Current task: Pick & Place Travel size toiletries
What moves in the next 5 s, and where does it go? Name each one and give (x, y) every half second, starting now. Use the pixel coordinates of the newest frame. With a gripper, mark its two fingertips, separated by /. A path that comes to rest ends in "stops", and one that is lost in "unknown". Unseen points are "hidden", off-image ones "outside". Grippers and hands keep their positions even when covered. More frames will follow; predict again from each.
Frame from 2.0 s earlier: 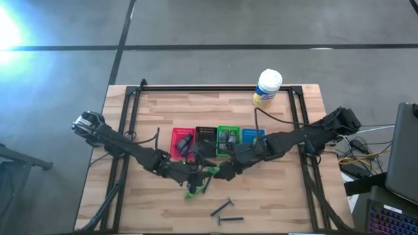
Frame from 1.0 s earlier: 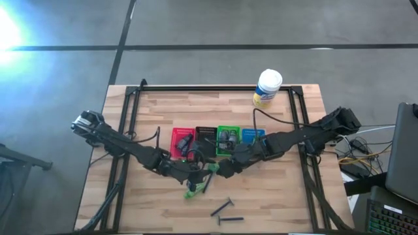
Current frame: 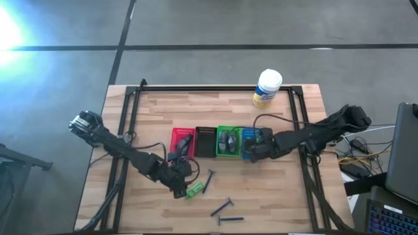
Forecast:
small green bottle: (194, 191) (194, 191) (196, 190) (200, 186) (211, 180) (216, 176) (217, 176) (217, 175) (217, 175) (224, 172) (238, 161)
robot's left gripper: (191, 170)/(192, 182) (192, 181)/(195, 193) (194, 186)/(196, 198) (197, 184)/(197, 189) (211, 175)/(211, 181) (215, 173)/(215, 179) (215, 173)/(215, 179) (215, 173)/(215, 179) (216, 172)/(215, 178) (215, 171)/(214, 180) (199, 162)/(199, 176)
robot's right gripper: (251, 146)/(257, 147) (242, 149)/(253, 148) (245, 157)/(258, 155) (231, 177)/(240, 176) (222, 176)/(230, 175) (215, 178)/(223, 177) (215, 176)/(219, 175) (215, 178)/(220, 177) (215, 178)/(221, 177) (218, 177)/(220, 176) (250, 159)/(254, 159)

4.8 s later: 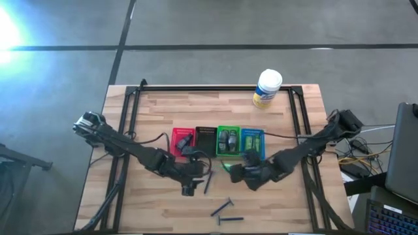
small green bottle: (231, 169) (249, 149) (255, 144) (253, 148) stops
blue disposable razor: (208, 181) (208, 181) (208, 181) (208, 181) (208, 181) (208, 181) hidden hidden hidden (206, 144) (204, 136)
robot's left gripper: (206, 166)/(205, 180) (196, 161)/(197, 174) (193, 161)/(195, 173) (193, 168)/(196, 180) (202, 176)/(207, 187) (207, 185)/(213, 194) (206, 186)/(208, 190) (208, 185)/(208, 185) (212, 170)/(212, 170) (204, 151)/(204, 151) (204, 141)/(204, 141)
robot's right gripper: (230, 171)/(233, 171) (258, 148)/(262, 148) (252, 144)/(259, 143) (248, 162)/(260, 158) (259, 185)/(273, 184) (265, 184)/(277, 182) (265, 179)/(275, 175) (266, 177)/(273, 173) (255, 170)/(258, 167) (243, 162)/(246, 158) (241, 158)/(246, 154)

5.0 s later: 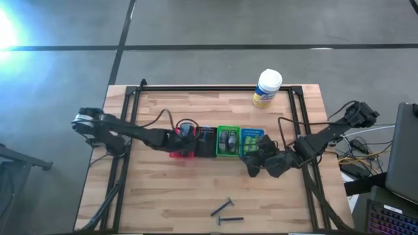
blue disposable razor: (222, 207) (222, 207) hidden hidden hidden hidden hidden (209, 138) (206, 142) stops
robot's left gripper: (204, 141)/(204, 141) (202, 142)/(207, 142) (209, 171)/(211, 177) (220, 192)/(222, 200) (224, 203)/(226, 210) (221, 201)/(221, 202) (215, 179)/(215, 179) (211, 140)/(211, 140) (206, 139)/(208, 139) (223, 161)/(225, 167) (225, 202)/(224, 210)
robot's right gripper: (241, 158)/(246, 154) (241, 159)/(246, 155) (246, 163)/(251, 158) (252, 169)/(258, 163) (257, 175)/(265, 167) (257, 175)/(265, 166) (260, 170)/(268, 162) (262, 156)/(269, 151) (262, 156)/(270, 151) (263, 158)/(272, 151) (263, 160)/(273, 152)

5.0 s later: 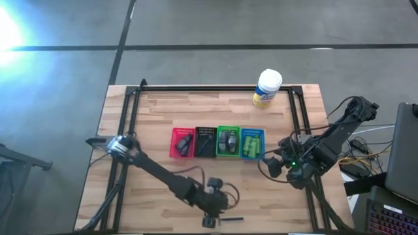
blue disposable razor: (230, 219) (230, 219) (229, 221) (228, 210) (225, 194) hidden (205, 137) (205, 137) hidden hidden hidden
robot's left gripper: (225, 202)/(224, 210) (231, 210)/(229, 219) (228, 214)/(226, 222) (226, 213)/(226, 214) (219, 183)/(219, 184) (205, 144)/(206, 144) (204, 138)/(205, 138) (204, 137)/(204, 137) (202, 137)/(205, 137) (208, 137)/(214, 138) (214, 144)/(219, 148)
robot's right gripper: (263, 160)/(273, 152) (264, 161)/(274, 154) (264, 161)/(274, 154) (264, 161)/(274, 154) (265, 161)/(274, 155) (265, 156)/(273, 152) (265, 156)/(274, 152) (265, 155)/(276, 150) (265, 155)/(277, 149) (266, 157)/(277, 151) (267, 168)/(275, 161)

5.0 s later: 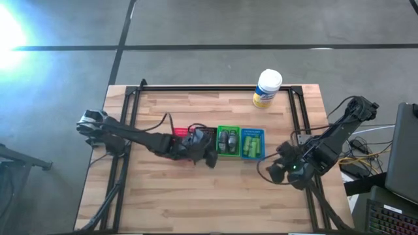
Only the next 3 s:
robot's left gripper: (214, 144)/(219, 148) (202, 150)/(205, 156) (183, 147)/(182, 155) (174, 152)/(170, 159) (159, 133)/(156, 140) (149, 116)/(149, 122) (151, 118)/(151, 124)
robot's right gripper: (267, 168)/(275, 161) (263, 175)/(267, 167) (251, 176)/(251, 168) (244, 175)/(245, 165) (266, 159)/(259, 148) (269, 162)/(259, 151) (263, 151)/(257, 139)

